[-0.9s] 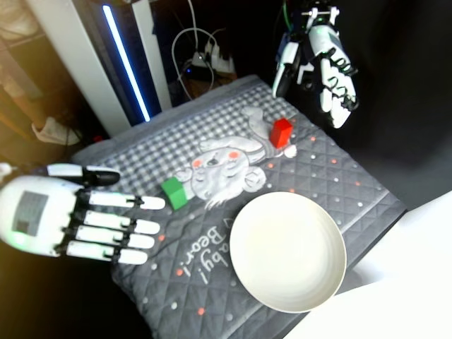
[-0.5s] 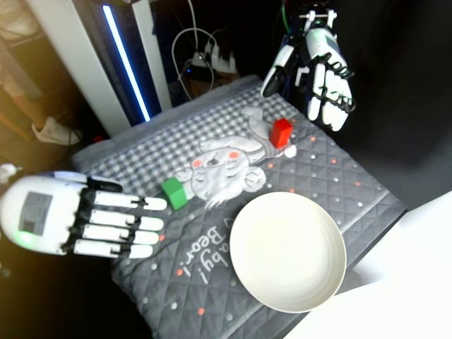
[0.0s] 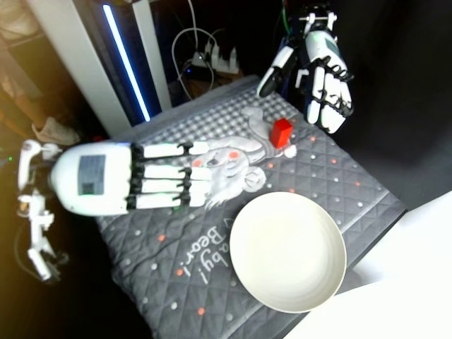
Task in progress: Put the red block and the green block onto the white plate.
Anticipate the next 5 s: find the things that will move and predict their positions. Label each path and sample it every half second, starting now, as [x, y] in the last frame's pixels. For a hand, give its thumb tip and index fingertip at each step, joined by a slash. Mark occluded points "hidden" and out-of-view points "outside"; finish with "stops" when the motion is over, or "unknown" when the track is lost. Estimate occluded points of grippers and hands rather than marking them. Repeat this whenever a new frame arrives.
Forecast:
red block: [281, 133] [281, 133] [281, 133] [281, 133] hidden [282, 130] [282, 132] [284, 151] [285, 162] stops
green block: [174, 193] hidden hidden hidden [172, 189] [172, 189] [176, 186] [212, 204] [234, 214] hidden hidden
left robot hand: [157, 160]/[208, 147] [164, 181]/[212, 174] [162, 188]/[206, 189] [163, 189]/[203, 192] [164, 189]/[192, 194] [164, 189]/[189, 194] [167, 186]/[191, 191] [202, 204]/[229, 210] [222, 204]/[249, 209] [216, 185]/[239, 187] [204, 174]/[226, 178]
right robot hand: [259, 96]/[311, 123] [246, 107]/[274, 143] [256, 117]/[278, 155] [261, 123]/[272, 150] [267, 127]/[276, 139] [266, 128]/[269, 138] [266, 129]/[268, 139] [286, 159]/[289, 168] [294, 162]/[296, 172] [284, 140]/[286, 157] [276, 141]/[283, 166]

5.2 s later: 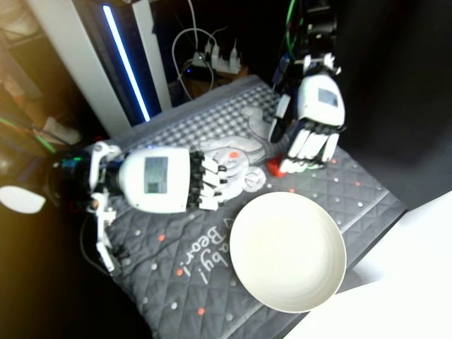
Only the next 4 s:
red block: [282, 165] [293, 178] [303, 192] [313, 206] [308, 209] [308, 212] [313, 227] [323, 240] [323, 240]
green block: hidden hidden hidden [269, 228] [262, 231] [266, 233] [280, 238] [294, 244] [294, 244]
white plate: [287, 252] [298, 256] [309, 259] [319, 263] [306, 267] stops
left robot hand: [199, 170]/[221, 174] [218, 188]/[243, 195] [237, 206]/[265, 216] [256, 225]/[287, 237] [249, 227]/[280, 239] [253, 228]/[287, 243] [263, 211]/[317, 239] [241, 174]/[324, 187] [191, 155]/[285, 128]
right robot hand: [273, 141]/[282, 169] [285, 159]/[297, 184] [297, 177]/[311, 198] [309, 195]/[326, 213] [304, 197]/[321, 215] [304, 200]/[321, 220] [298, 200]/[335, 232] [290, 164]/[355, 201] [287, 119]/[351, 137]

